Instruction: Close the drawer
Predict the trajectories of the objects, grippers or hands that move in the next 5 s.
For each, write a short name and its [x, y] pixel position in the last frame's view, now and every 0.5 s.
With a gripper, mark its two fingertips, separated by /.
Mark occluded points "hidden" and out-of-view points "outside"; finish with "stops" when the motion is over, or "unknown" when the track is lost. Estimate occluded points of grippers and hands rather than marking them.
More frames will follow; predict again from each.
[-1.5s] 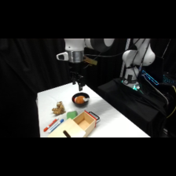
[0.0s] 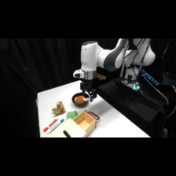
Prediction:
wooden drawer with red front and black handle: [85, 123] [85, 123] [85, 123] [85, 123] [85, 123] [84, 123] [82, 125] [79, 128] [76, 130] [74, 132] [74, 132]
gripper: [84, 95]/[91, 101] [86, 100]/[94, 106] [87, 106]/[95, 112] [88, 109]/[95, 115] [87, 111]/[95, 117] [87, 113]/[94, 119] [83, 114]/[91, 120] [79, 114]/[87, 121] [75, 118]/[84, 125] [73, 120]/[81, 128] [72, 120]/[81, 128]

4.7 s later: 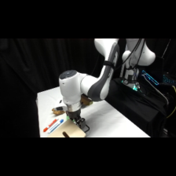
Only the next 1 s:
gripper: [72, 121]/[81, 129] [71, 119]/[80, 127] [70, 110]/[78, 118]

